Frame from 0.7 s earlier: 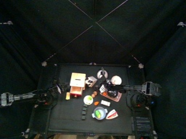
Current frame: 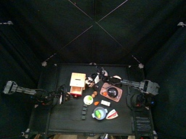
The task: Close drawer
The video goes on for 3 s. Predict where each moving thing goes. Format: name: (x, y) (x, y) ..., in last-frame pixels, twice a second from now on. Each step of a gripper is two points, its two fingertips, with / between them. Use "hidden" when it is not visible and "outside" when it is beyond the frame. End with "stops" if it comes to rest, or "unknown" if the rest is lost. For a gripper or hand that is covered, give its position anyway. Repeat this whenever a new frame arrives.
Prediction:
left gripper: (72, 99)/(72, 95) (73, 98)/(72, 95) (73, 98)/(73, 95) (73, 97)/(73, 95) (74, 97)/(73, 95) (74, 96)/(74, 95) (74, 95)/(74, 94)
right gripper: (88, 81)/(90, 76) (83, 83)/(83, 78) (78, 84)/(76, 80) (78, 82)/(77, 78) (79, 80)/(78, 77) (80, 80)/(79, 77) (80, 80)/(79, 78)

